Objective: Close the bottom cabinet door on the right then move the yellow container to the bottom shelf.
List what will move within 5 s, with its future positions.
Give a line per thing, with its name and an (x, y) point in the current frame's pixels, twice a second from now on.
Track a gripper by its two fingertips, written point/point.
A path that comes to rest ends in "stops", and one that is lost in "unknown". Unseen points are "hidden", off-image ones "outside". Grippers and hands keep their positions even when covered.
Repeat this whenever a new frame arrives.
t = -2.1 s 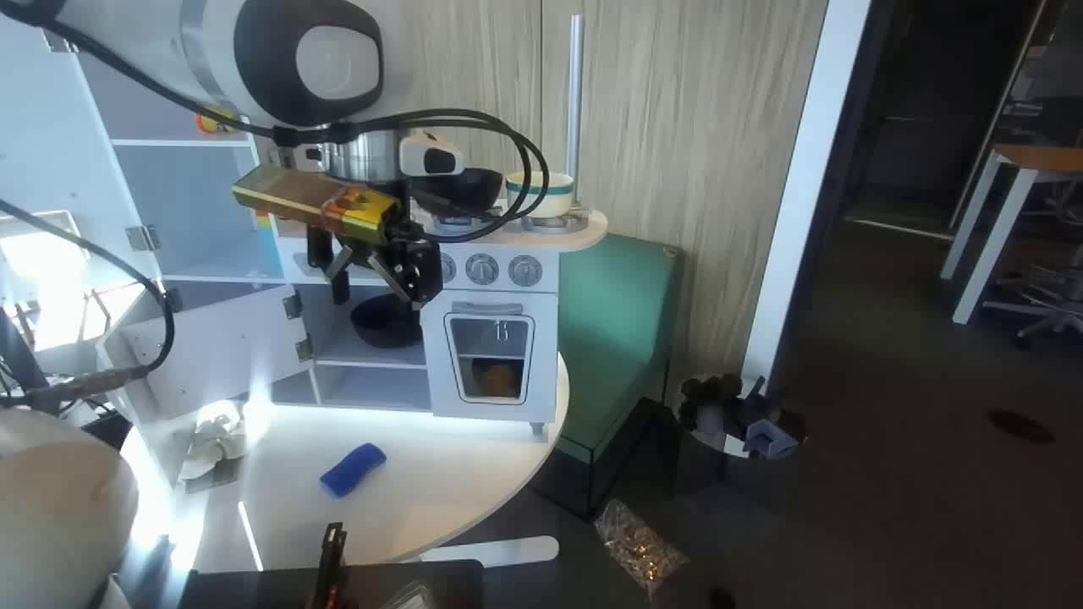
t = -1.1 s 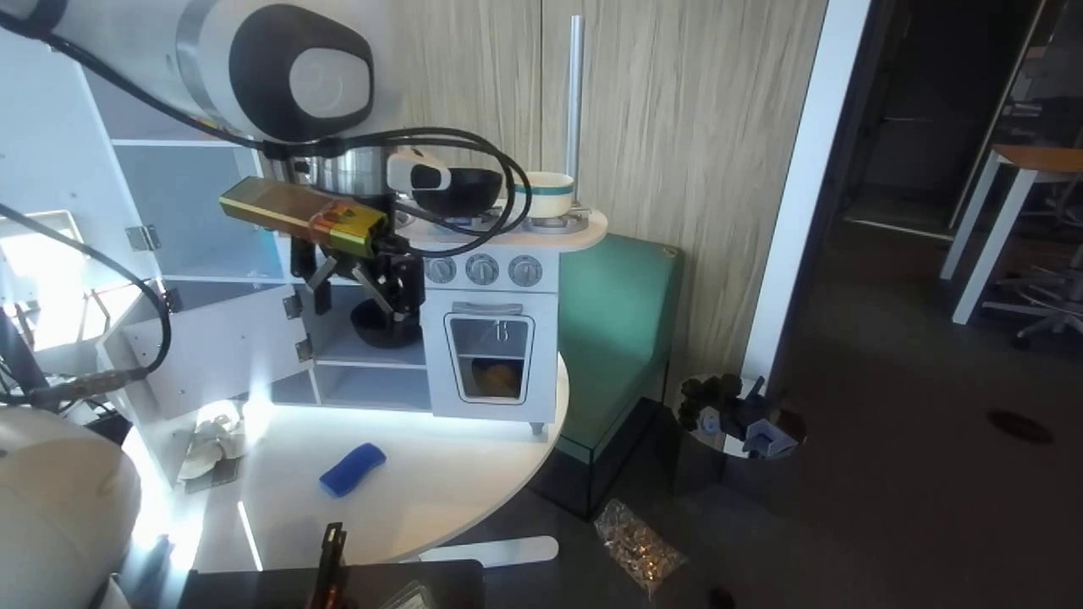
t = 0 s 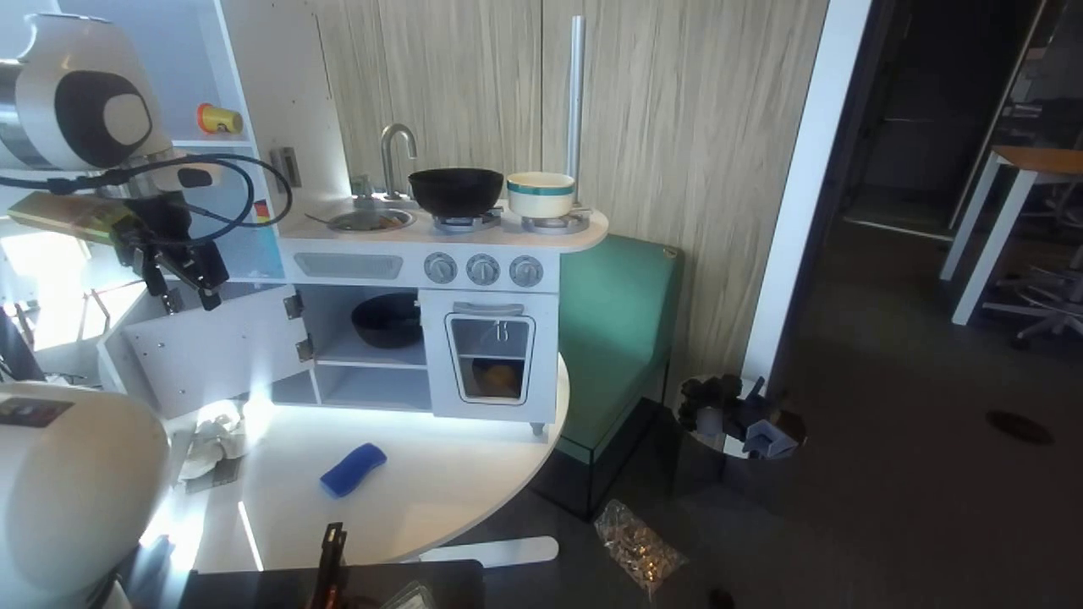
white cabinet door with grey handle: (218, 348) (218, 348) (218, 348) (246, 357) (274, 365) (323, 360) (337, 352) (342, 347) stops
gripper: (213, 307)/(163, 295) (226, 312)/(195, 295) (241, 336)/(218, 318) (240, 339)/(222, 328) (266, 339)/(250, 334) (326, 335)/(310, 334) (343, 333)/(323, 328) (353, 315)/(324, 305) (375, 300)/(339, 292) (349, 322)/(303, 310) (325, 380)/(272, 371)

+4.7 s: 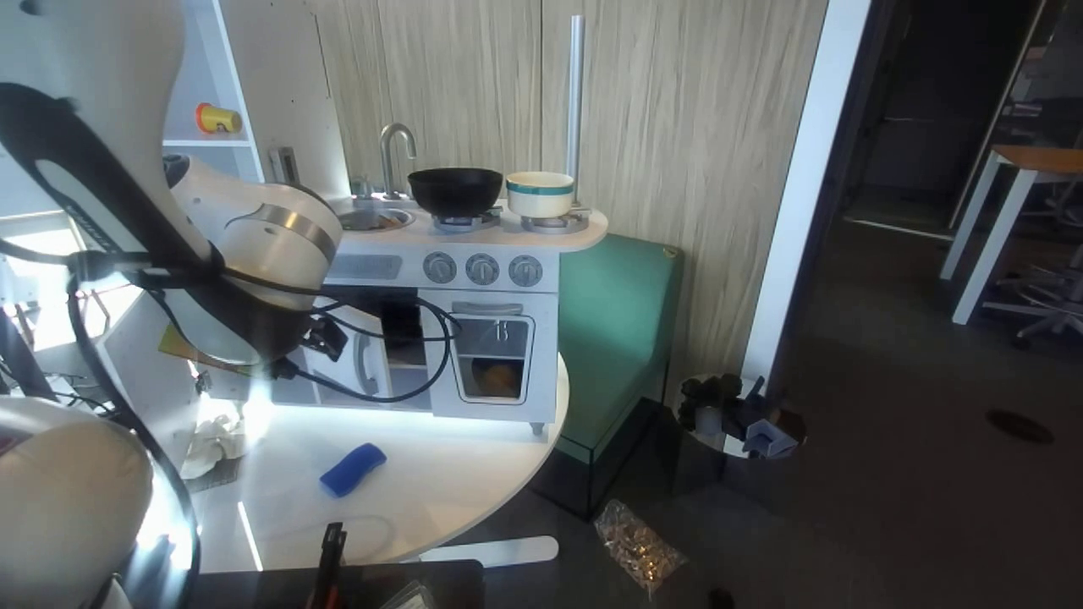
gripper: (334, 355)/(284, 343) (333, 372)/(280, 365) (350, 330)/(300, 329) (363, 311)/(317, 313) (383, 304)/(340, 306) (368, 325)/(321, 325) (339, 398)/(287, 403) (318, 390)/(266, 398) (309, 391)/(257, 399) (210, 354)/(151, 363) (161, 212)/(100, 230)

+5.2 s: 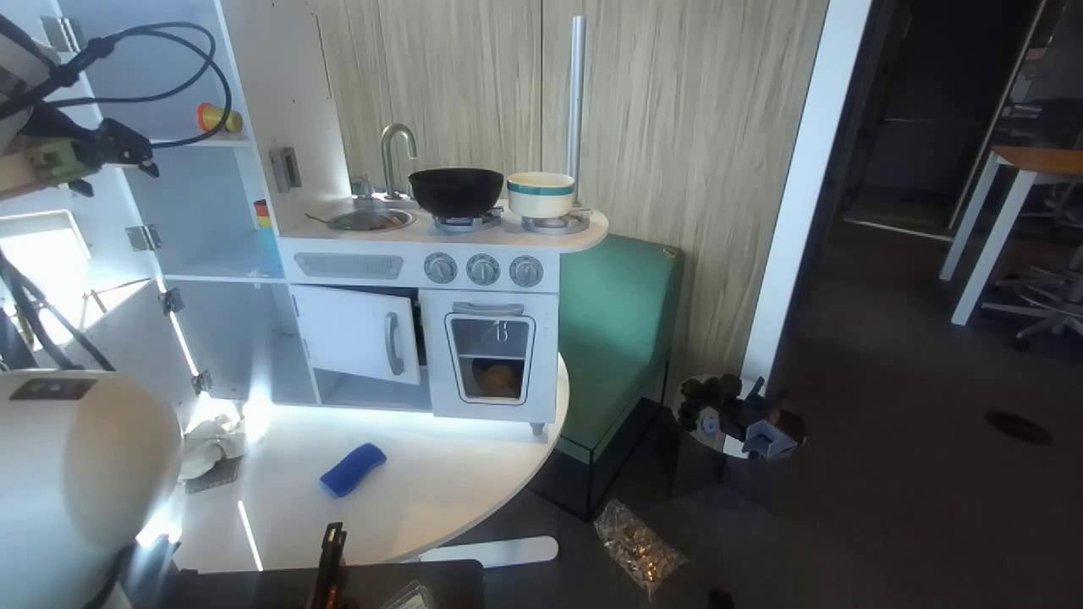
yellow container: (218, 120) (218, 120) (218, 120) (218, 120) (218, 120) (218, 120) (218, 120) (218, 120) (206, 107) (187, 102) (173, 133)
gripper: (151, 173)/(90, 192) (108, 92)/(47, 115) (115, 74)/(57, 96) (166, 87)/(115, 107) (198, 78)/(152, 93) (220, 101)/(176, 110) (232, 108)/(189, 116) (235, 113)/(209, 118) (224, 107)/(199, 111) (199, 80)/(171, 87) (149, 66)/(117, 77)

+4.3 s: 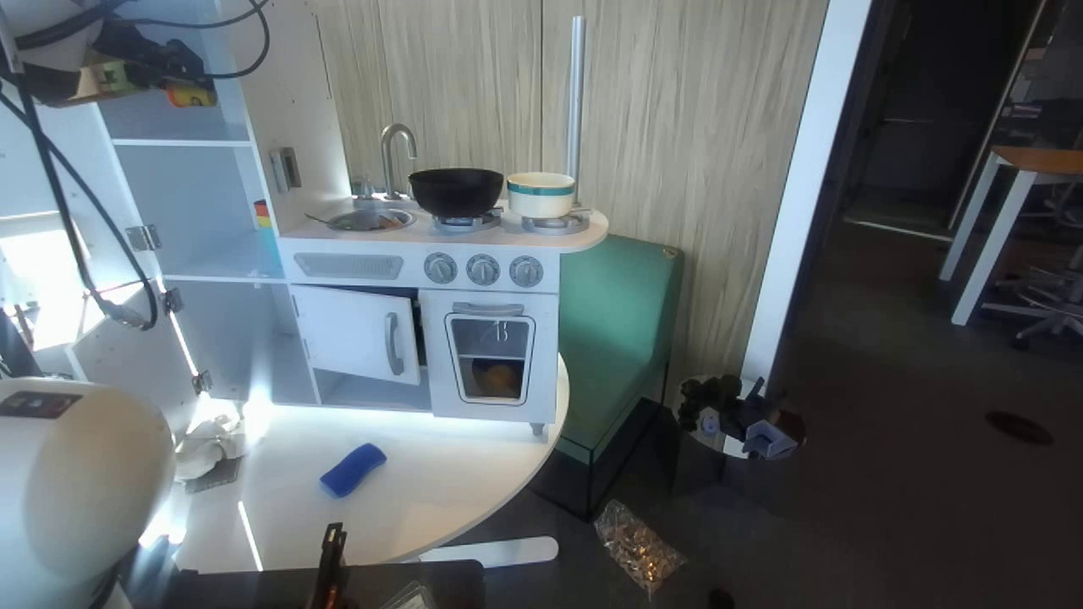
yellow container: (191, 91) (177, 123) (163, 154) (160, 193) (197, 250) (221, 272) (235, 277) hidden hidden hidden hidden
gripper: (208, 86)/(181, 92) (163, 65)/(133, 75) (148, 107)/(113, 115) (185, 189)/(150, 195) (221, 254)/(188, 257) (250, 274)/(216, 272) (255, 293)/(222, 291) (255, 302)/(221, 299) (216, 266)/(180, 262) (202, 221)/(166, 221) (203, 224)/(168, 229)

